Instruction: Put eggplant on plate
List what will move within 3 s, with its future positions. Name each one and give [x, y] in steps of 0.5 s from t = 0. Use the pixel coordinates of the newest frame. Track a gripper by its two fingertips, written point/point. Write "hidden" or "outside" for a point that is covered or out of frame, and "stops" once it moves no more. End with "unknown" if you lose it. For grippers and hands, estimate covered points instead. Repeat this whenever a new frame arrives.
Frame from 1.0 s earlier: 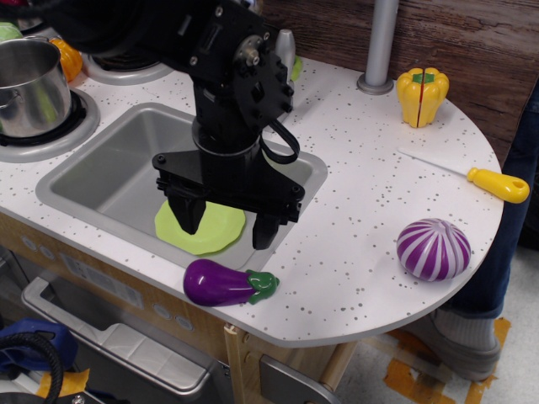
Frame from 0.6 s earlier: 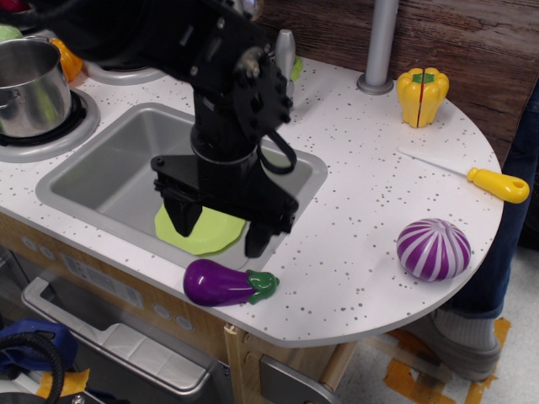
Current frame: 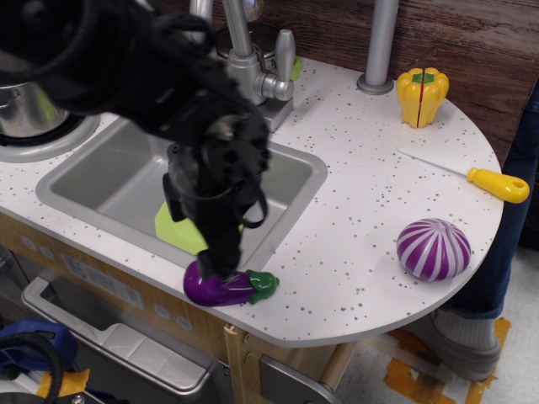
purple toy eggplant: [227, 284] [227, 284] [227, 284] [230, 282] [229, 283] [215, 250] [191, 180]
black robot gripper: [195, 233]/[226, 274] [202, 251]/[217, 300] [212, 261]/[222, 307] [220, 269]/[229, 309] [221, 271]/[230, 308] [208, 239]/[214, 272] [182, 168]/[186, 199]

